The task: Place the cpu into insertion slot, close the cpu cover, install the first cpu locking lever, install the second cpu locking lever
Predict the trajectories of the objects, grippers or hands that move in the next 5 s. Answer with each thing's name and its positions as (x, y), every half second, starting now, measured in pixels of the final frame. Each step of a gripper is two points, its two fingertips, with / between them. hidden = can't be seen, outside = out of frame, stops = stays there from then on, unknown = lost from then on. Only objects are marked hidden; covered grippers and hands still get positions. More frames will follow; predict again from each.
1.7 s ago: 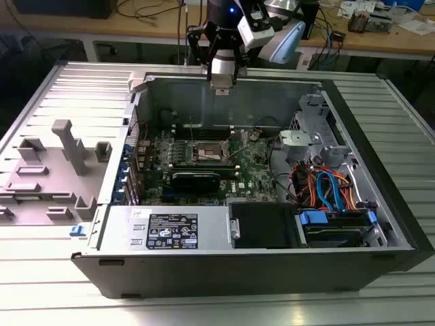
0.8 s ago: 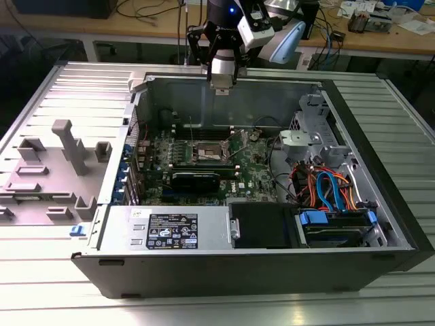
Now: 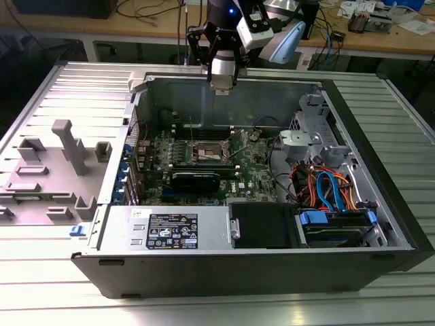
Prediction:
silver square CPU chip: (222, 83) (222, 83) (222, 83) (222, 83) (222, 83) (222, 84) (222, 86) (222, 89) (222, 90) stops
gripper: (232, 82)/(211, 80) (232, 82)/(211, 80) (232, 82)/(211, 80) (232, 82)/(211, 80) (232, 82)/(211, 80) (233, 83)/(211, 81) (233, 88)/(211, 85) (233, 89)/(212, 86) (234, 91)/(213, 87) stops

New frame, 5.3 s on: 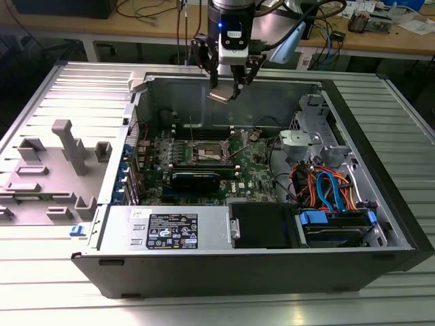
silver square CPU chip: (222, 93) (222, 93) (223, 95) (223, 97) (223, 99) (223, 101) (223, 103) (223, 104) (223, 106) (223, 108) (222, 110)
gripper: (234, 96)/(215, 88) (234, 96)/(215, 89) (234, 97)/(216, 89) (234, 100)/(217, 91) (234, 104)/(218, 94) (233, 106)/(220, 95) (233, 108)/(221, 97) (232, 110)/(222, 98) (232, 112)/(223, 99) (232, 114)/(224, 101) (230, 117)/(225, 104)

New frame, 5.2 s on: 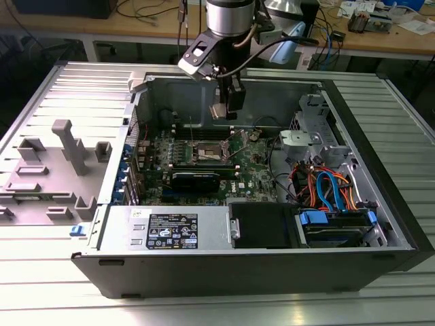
silver square CPU chip: (222, 111) (222, 112) (222, 113) (222, 115) (222, 117) (222, 119) (222, 121) (221, 123) (220, 125) (220, 127) (220, 129)
gripper: (230, 119)/(225, 106) (229, 121)/(226, 108) (228, 122)/(226, 109) (228, 122)/(226, 109) (228, 122)/(226, 109) (228, 123)/(225, 110) (227, 128)/(225, 114) (226, 133)/(224, 120) stops

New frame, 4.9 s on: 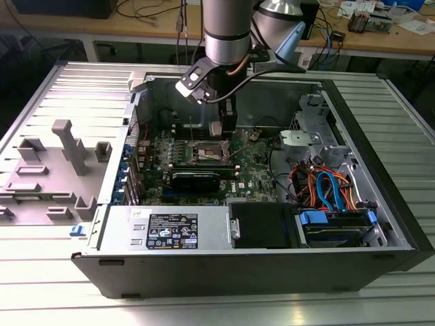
silver square CPU chip: (220, 128) (218, 130) (217, 132) (216, 134) (214, 139) (212, 142) (211, 146) (210, 148) stops
gripper: (226, 136)/(224, 123) (225, 138)/(224, 125) (221, 140)/(220, 127) (221, 141)/(220, 128) (219, 147)/(218, 133) (216, 150)/(215, 136) (215, 154)/(214, 140) (214, 157)/(213, 144) stops

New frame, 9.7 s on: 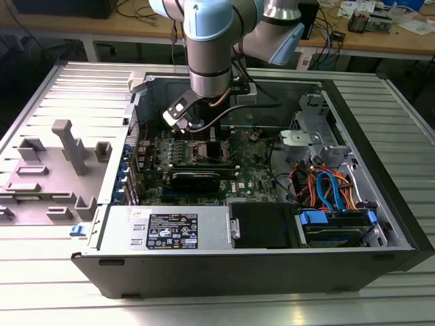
gripper: (214, 161)/(213, 146) (214, 161)/(213, 146) (214, 160)/(213, 145) (214, 157)/(213, 142) (214, 154)/(213, 138) (214, 150)/(214, 141) (212, 146)/(212, 145) stops

